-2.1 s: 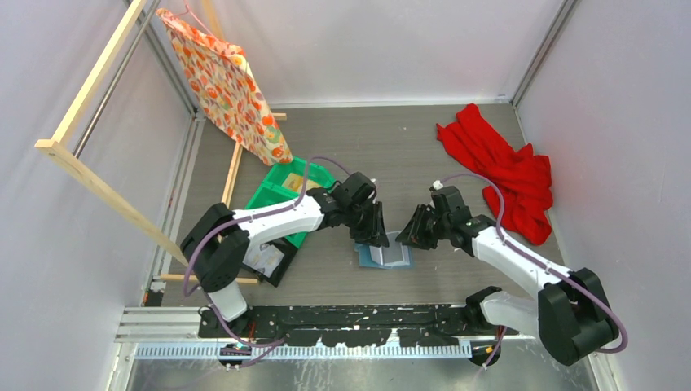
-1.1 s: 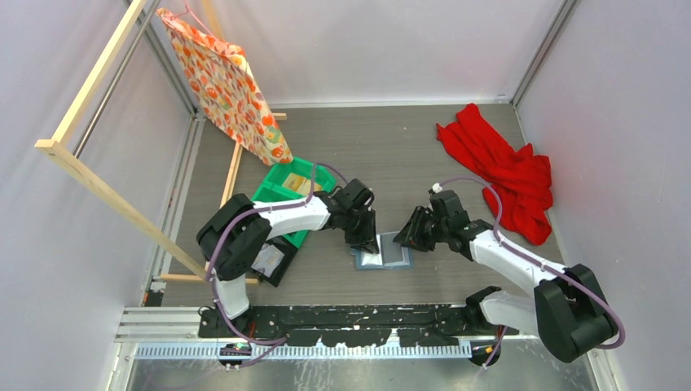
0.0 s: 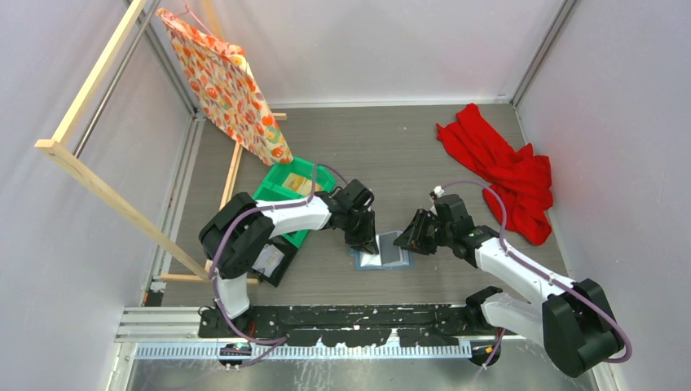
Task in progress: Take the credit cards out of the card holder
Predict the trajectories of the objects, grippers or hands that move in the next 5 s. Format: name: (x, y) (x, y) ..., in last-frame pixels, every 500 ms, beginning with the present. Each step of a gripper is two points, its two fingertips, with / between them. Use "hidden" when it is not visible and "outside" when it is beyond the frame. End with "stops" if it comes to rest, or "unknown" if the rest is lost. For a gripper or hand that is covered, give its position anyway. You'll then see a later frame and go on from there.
black credit card: (391, 247) (390, 247) (384, 246) (375, 249) (370, 251) (370, 251) (370, 251) (371, 251) stops
robot's left gripper: (373, 251)/(377, 251) (374, 252)/(378, 252) (372, 252)/(378, 251) (349, 242)/(358, 240) (338, 238)/(350, 235) (364, 240)/(372, 237) (360, 251)/(367, 248) (362, 251)/(362, 251) stops
robot's right gripper: (395, 243)/(401, 246) (393, 243)/(399, 247) (385, 240)/(390, 243) (374, 248)/(379, 250) (367, 248)/(373, 250) (378, 246)/(382, 248) (379, 247)/(385, 250) (377, 245)/(384, 249) (377, 244)/(384, 248) (379, 244)/(383, 248) (384, 243)/(390, 246)

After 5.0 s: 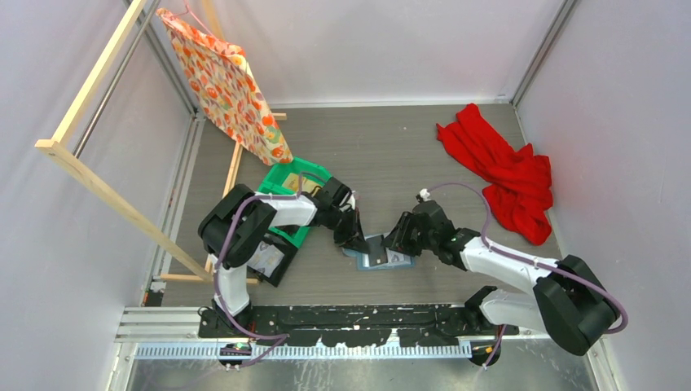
blue card holder: (384, 252) (384, 252) (384, 252) (384, 252) (393, 252) (399, 252) (402, 251) stops
black credit card: (377, 251) (377, 251) (373, 252) (370, 252) (379, 252) (387, 254) (392, 252) stops
white credit card: (396, 251) (396, 251) (396, 251) (396, 251) (404, 251) (410, 248) stops
robot's left gripper: (367, 252)/(368, 252) (367, 252)/(368, 252) (361, 251)/(363, 251) (337, 252)/(356, 248) (353, 250)/(364, 246) (347, 242)/(364, 240) (355, 247)/(372, 245) (361, 250)/(375, 245) (370, 239)/(385, 232) (383, 242)/(384, 242) (383, 243)/(384, 243)
robot's right gripper: (383, 243)/(390, 246) (380, 245)/(388, 248) (379, 246)/(387, 249) (379, 246)/(386, 249) (382, 250)/(389, 253) (392, 252)/(400, 256) (409, 241)/(418, 245) (408, 240)/(416, 243) (407, 240)/(416, 243) (405, 242)/(414, 246) (398, 244)/(406, 247)

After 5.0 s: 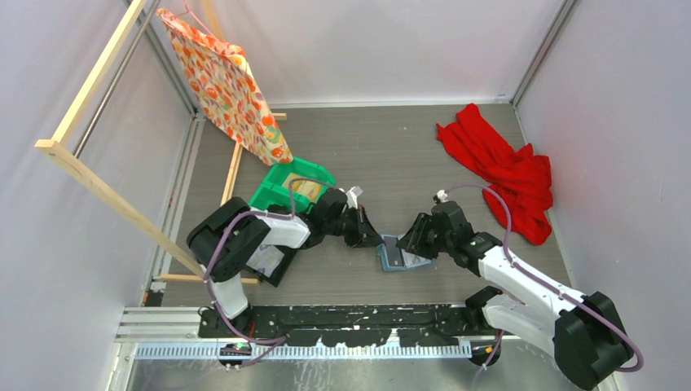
blue card holder: (406, 252) (399, 253) (397, 253) (397, 253) (396, 252) (394, 250) (392, 249) (392, 247) (390, 247) (386, 245) (382, 243)
white credit card: (415, 249) (409, 250) (408, 251) (409, 251) (409, 253) (407, 255) (407, 257) (408, 258) (406, 258) (404, 255) (401, 254)
robot's right gripper: (398, 244)/(406, 248) (395, 245)/(402, 251) (395, 245)/(402, 251) (395, 245)/(402, 251) (394, 237)/(400, 243) (396, 231)/(399, 238) (398, 234)/(398, 238) (398, 235)/(398, 235) stops

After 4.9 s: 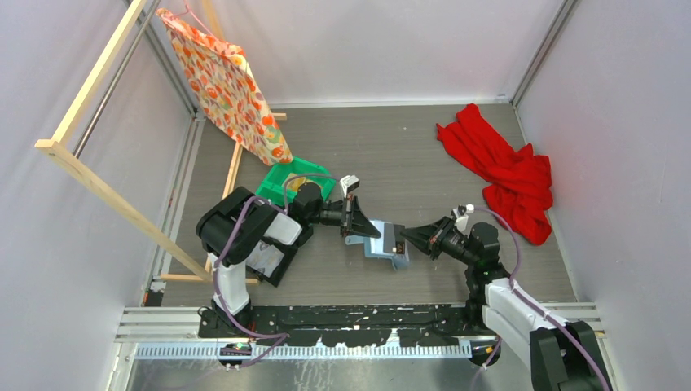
blue card holder: (383, 243) (376, 241) (383, 223) (399, 217) (402, 229) (399, 232) stops
black credit card: (394, 239) (403, 242) (408, 231) (412, 208) (415, 208) (415, 208) (410, 211) (371, 220) (325, 209) (282, 193) (273, 208)
white credit card: (401, 254) hidden hidden (412, 223) (415, 233) (410, 234) stops
robot's left gripper: (380, 234)/(380, 233) (377, 233)/(377, 233) (386, 218)/(386, 218) (403, 205)/(404, 205) (394, 221)/(395, 221) (391, 227)/(394, 224) (375, 223)/(382, 222) (318, 199)/(328, 199) (281, 192)/(292, 191) (267, 191)/(278, 189) (266, 191)/(278, 189)
robot's right gripper: (401, 232)/(401, 232) (411, 235)/(411, 235) (416, 226)/(416, 226) (422, 197)/(422, 197) (424, 199)/(424, 199) (424, 199)/(424, 199) (426, 199)/(426, 199) (400, 206)/(400, 206) (329, 195)/(329, 195) (290, 183)/(290, 183) (278, 198)/(278, 198)

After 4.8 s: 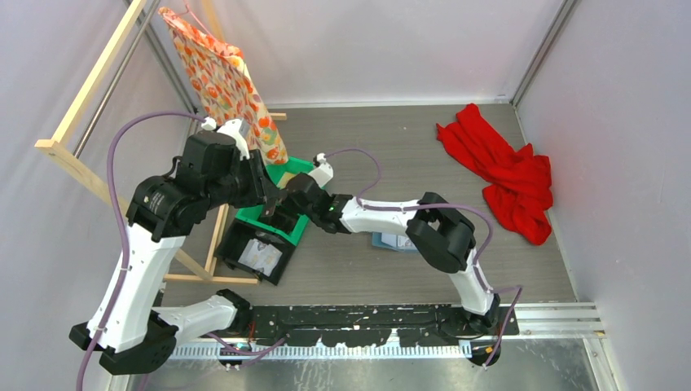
black credit card: (272, 205) (275, 214) (278, 218) (279, 219) hidden hidden hidden hidden hidden hidden hidden
robot's left gripper: (267, 191)/(278, 189) (266, 192)/(277, 190) (274, 195)/(285, 193) (354, 215)/(363, 215) (399, 228)/(407, 227) (395, 237)/(403, 235) (394, 237)/(399, 236) (394, 237)/(398, 235) (392, 232)/(395, 230) stops
robot's right gripper: (278, 194)/(278, 194) (275, 199)/(280, 202) (297, 202)/(308, 207) (411, 201)/(420, 207) (419, 225)/(425, 228) (415, 228)/(419, 231) (414, 226)/(417, 229) stops

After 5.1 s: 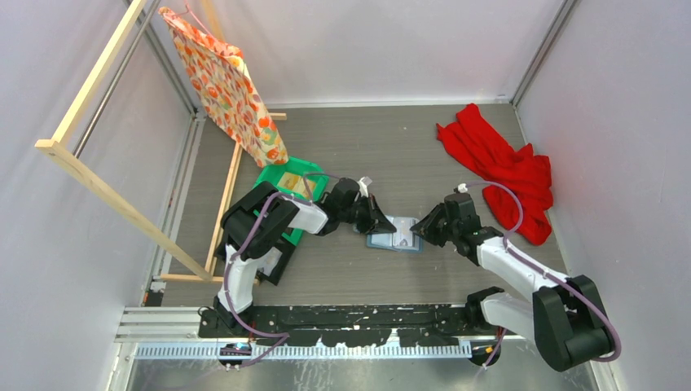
white credit card: (403, 233) (401, 233) (401, 233) (399, 234) (399, 234) (395, 234) (389, 234) stops
robot's left gripper: (394, 229)/(395, 229) (392, 230)/(392, 230) (391, 231)/(392, 231) (390, 231)/(391, 231) (389, 232)/(389, 232) (386, 232)/(386, 231) (379, 231)/(379, 231) (374, 232)/(377, 229) (375, 232)/(379, 228) stops

